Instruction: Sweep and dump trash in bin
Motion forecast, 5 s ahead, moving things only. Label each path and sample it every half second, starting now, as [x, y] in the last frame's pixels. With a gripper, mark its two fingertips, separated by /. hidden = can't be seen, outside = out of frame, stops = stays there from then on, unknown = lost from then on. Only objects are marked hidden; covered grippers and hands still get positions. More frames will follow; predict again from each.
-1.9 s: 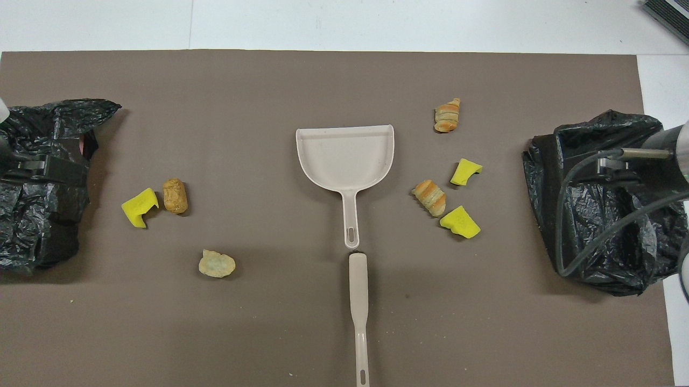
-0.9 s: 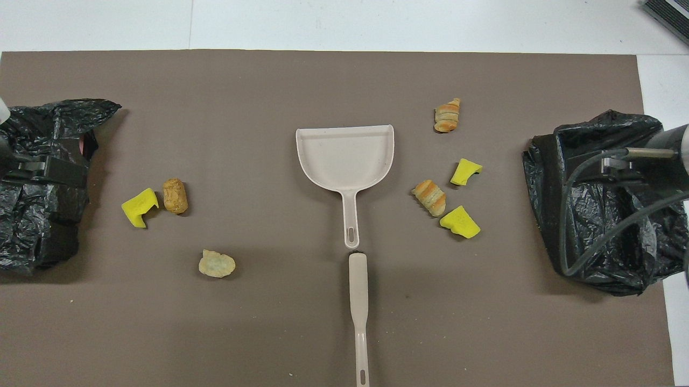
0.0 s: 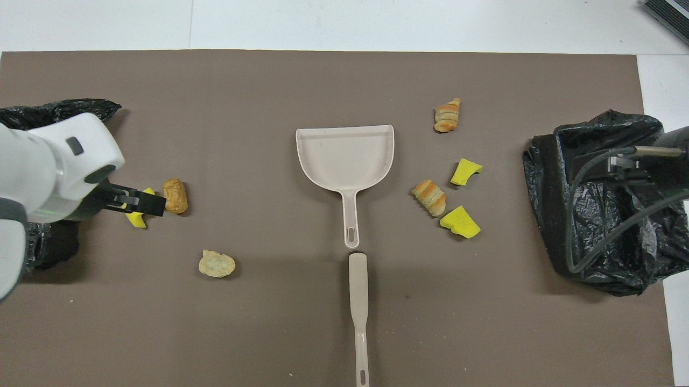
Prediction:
beige dustpan: [346, 172] [346, 172] [346, 172] [346, 172] [346, 172] [346, 172] [342, 170] [346, 161] [356, 159] [359, 179] [358, 200]
beige hand brush: [360, 316] [360, 316] [360, 316] [360, 316] [360, 316] [360, 316] [358, 315] [333, 300] [288, 267] [207, 231] [127, 213]
robot's left gripper: [224, 256]/[176, 242] [297, 294]/[252, 280] [361, 325]/[321, 314] [381, 350]/[342, 341] [385, 346]/[347, 338] [370, 343]/[355, 340] [362, 344]/[350, 342] [330, 319]/[319, 319] [271, 264]/[259, 265] [192, 235]/[179, 238] [121, 234]/[107, 237]
robot's right gripper: [617, 171]/[556, 165] [532, 164]/[477, 161] [429, 177]/[383, 177] [382, 184]/[340, 189] [372, 197]/[335, 201] [361, 203]/[343, 206] [360, 200]/[346, 204] [392, 179]/[381, 187] [408, 180]/[402, 192] [413, 177]/[412, 191] [393, 193]/[394, 207]

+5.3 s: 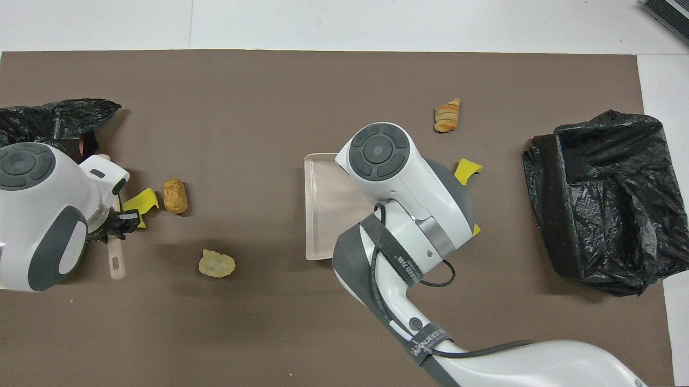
beige dustpan: [352, 206] [349, 225] stops
beige hand brush: [110, 215] [144, 221] [226, 230] [274, 251] [285, 266] [250, 275] [186, 287] [194, 301] [235, 282] [295, 271] [281, 236]
yellow sponge piece: [139, 206] [168, 200] [253, 199] [307, 222] [337, 234] [338, 234] [338, 234] [338, 237] [338, 238] [343, 242] [345, 242]
brown oval bread roll: [175, 196] [191, 190] [250, 172] [267, 164] [276, 160] stops
pale pastry: [216, 263] [216, 263] [216, 263] [216, 263] [216, 263] hidden [216, 263] [216, 263] [246, 244] [308, 233] [324, 231]
robot's left gripper: [124, 237]/[111, 240] [179, 239]/[167, 241] [254, 247]/[243, 247] [301, 275]/[290, 273] [286, 281]/[274, 283] [240, 299]/[229, 305] [197, 298]/[185, 305] [228, 319]/[216, 325] [264, 290]/[253, 296] [314, 287]/[302, 290] [312, 265]/[300, 267]
robot's right gripper: [387, 200]/[388, 214] [386, 211]/[387, 225] [386, 212]/[387, 226] [386, 213]/[387, 226] [386, 213]/[387, 226] [386, 213]/[387, 226] [387, 213]/[387, 227] [388, 219]/[388, 232] stops

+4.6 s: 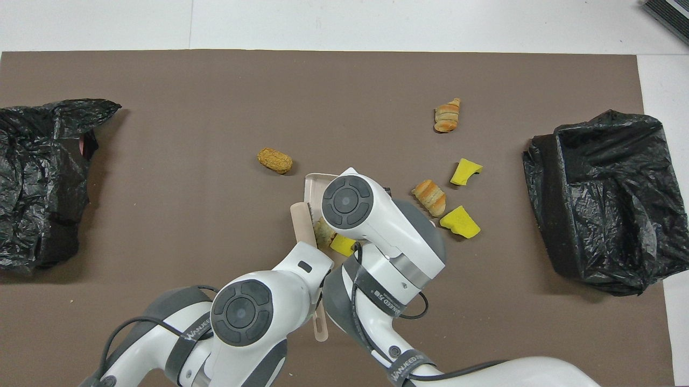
beige dustpan: [348, 226] [349, 225] [351, 223] [352, 223] [352, 223] [352, 223] [355, 219] [376, 201] [456, 170] [558, 156] [620, 162]
beige hand brush: [309, 270] [273, 226] [234, 183] [244, 189] [253, 195] [268, 209] [261, 217] [252, 226] [283, 265] [315, 303] [323, 313]
yellow sponge piece: [344, 243] [346, 242] [347, 240] [346, 240] [346, 240] [348, 239] [354, 233] [378, 214] [460, 186] [563, 174] [625, 182]
brown oval bread roll: [276, 160] [276, 160] [276, 160] [289, 167] [300, 177] [312, 202] [324, 210] [345, 195] [425, 165] [529, 149] [592, 154]
pale pastry: [324, 232] [325, 231] [325, 229] [325, 228] [325, 228] [328, 230] [334, 229] [357, 213] [437, 185] [539, 172] [599, 176]
robot's left gripper: [322, 288]/[311, 291] [299, 254]/[288, 255] [239, 204]/[228, 204] [231, 203]/[221, 200] [255, 223]/[248, 216] [280, 249]/[273, 241] [255, 237]/[245, 234] [260, 250]/[248, 251] [299, 294]/[287, 296] [331, 335]/[319, 337] [333, 333]/[321, 336]
robot's right gripper: [389, 218]/[388, 232] [389, 218]/[389, 231] [392, 217]/[391, 230] [393, 218]/[391, 231] [393, 218]/[391, 232] [392, 218]/[391, 231] [394, 212]/[394, 225] [436, 183]/[436, 197] [535, 154]/[535, 170] [648, 156]/[646, 172] outside

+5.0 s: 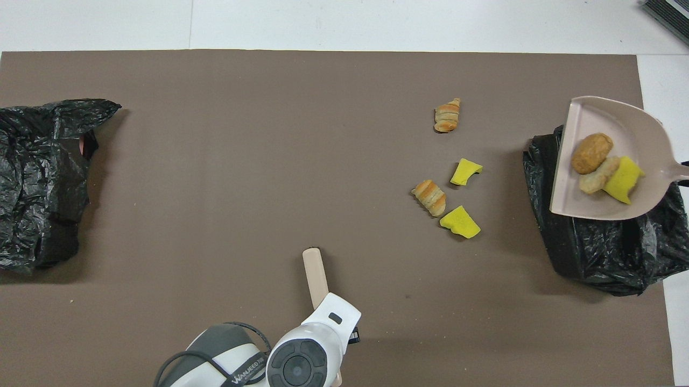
beige dustpan: [619, 161] [643, 181] [652, 192] [652, 191] [655, 186] [647, 178] [568, 156] [487, 142] [402, 140] [338, 145] [317, 157]
yellow sponge piece: [623, 181] [651, 196] [649, 208] [632, 210] [618, 207] [607, 205] hidden hidden hidden [609, 205] [609, 205]
brown oval bread roll: [592, 153] [588, 178] [595, 171] [596, 160] [595, 160] [596, 160] hidden hidden hidden [596, 160] [596, 160]
pale pastry: [599, 175] [611, 196] [603, 228] [593, 245] [593, 245] [593, 245] hidden hidden hidden [593, 245] [593, 245]
robot's left gripper: [333, 333]/[322, 335] [330, 329]/[309, 333] [311, 277]/[271, 288] [254, 223]/[212, 228] [180, 188]/[135, 189] [120, 174]/[70, 175] [91, 179]/[35, 177] stops
robot's right gripper: outside outside outside outside outside outside [603, 158]/[594, 174] [473, 158]/[460, 167] [370, 171]/[356, 173] [325, 188]/[311, 188] [321, 192]/[307, 193]

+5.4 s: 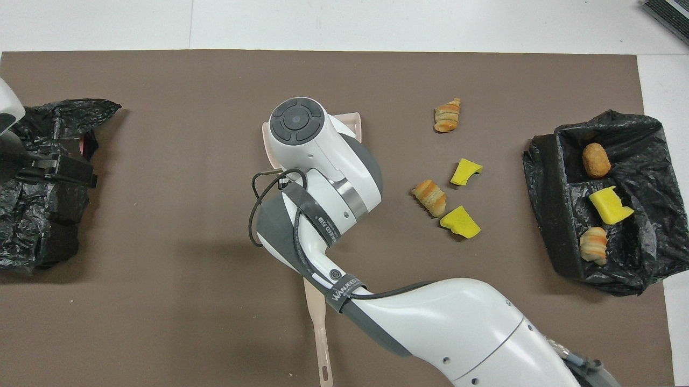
beige dustpan: [313, 162] [313, 162] [313, 162] [313, 162] [313, 162] [313, 162] [313, 162] [313, 162] [314, 160] [299, 154] [293, 172]
beige hand brush: [318, 314] [318, 314] [318, 314] [318, 314] [318, 314] [318, 314] [321, 310] [378, 297] [439, 279] [474, 267] [465, 254]
yellow sponge piece: [461, 223] [461, 223] [461, 223] [461, 223] [461, 223] [461, 223] [461, 223] [461, 223] [461, 223] [461, 223] [439, 220]
robot's left gripper: [91, 180]/[35, 177] [91, 180]/[35, 177] [94, 180]/[38, 177] [154, 164]/[99, 160] [251, 165]/[203, 164] [319, 189]/[276, 190] [341, 211]/[301, 214] [330, 214]/[315, 216] [301, 202]/[288, 200] [255, 200]/[244, 192] [236, 208]/[232, 195]
robot's right gripper: [327, 190]/[308, 192] [341, 180]/[303, 181] [359, 238]/[311, 244] [351, 319]/[306, 327] [352, 348]/[310, 357] [337, 352]/[309, 356] [330, 350]/[318, 350] [399, 338]/[387, 337] [485, 297]/[472, 294] [494, 297]/[482, 294] [455, 287]/[443, 285]

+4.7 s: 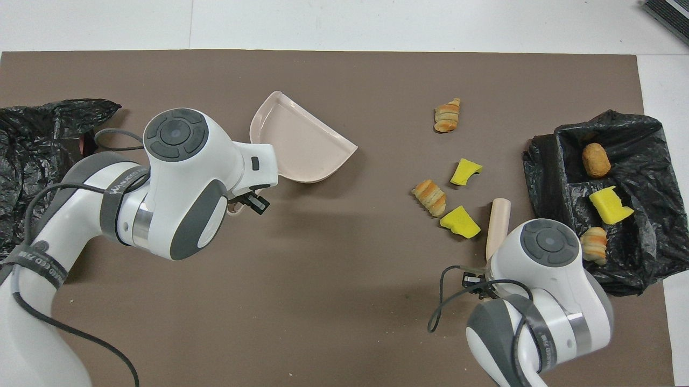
beige dustpan: [290, 151] [295, 185] [313, 207] [321, 216] [321, 216] [322, 213] [324, 207] [327, 204] [329, 204] [327, 209] [327, 217]
beige hand brush: [492, 261] [450, 250] [417, 241] [391, 239] [385, 231] [419, 194] [464, 153] [475, 139] [462, 145] [409, 182] [384, 213]
striped croissant: [430, 197] [419, 192] [389, 193] [362, 200] [352, 204] [350, 199] [348, 192] [348, 186] [348, 184] [347, 190] [327, 209]
yellow sponge piece: [461, 223] [426, 219] [392, 220] [366, 230] [359, 235] [360, 229] [362, 220] [365, 212] [368, 208] [367, 213] [361, 230]
striped croissant: [447, 115] [447, 115] [447, 115] [447, 115] [447, 115] [447, 115] [447, 115] [444, 118] [437, 125] [382, 162] [351, 197]
robot's left gripper: [245, 205]/[236, 195] [240, 214]/[237, 201] [261, 230]/[259, 216] [267, 235]/[264, 222] [267, 234]/[264, 221] [267, 235]/[264, 222] [271, 236]/[266, 224] [281, 240]/[274, 229] [285, 249]/[277, 238] [282, 253]/[274, 242] [279, 252]/[273, 240]
robot's right gripper: [480, 296]/[469, 293] [445, 276]/[434, 274] [421, 266]/[410, 266] [395, 278]/[384, 279] [398, 267]/[387, 269] [449, 228]/[438, 231] [486, 183]/[474, 185] [495, 166]/[483, 169] [449, 194]/[439, 198] [409, 233]/[399, 237] [408, 261]/[397, 266]

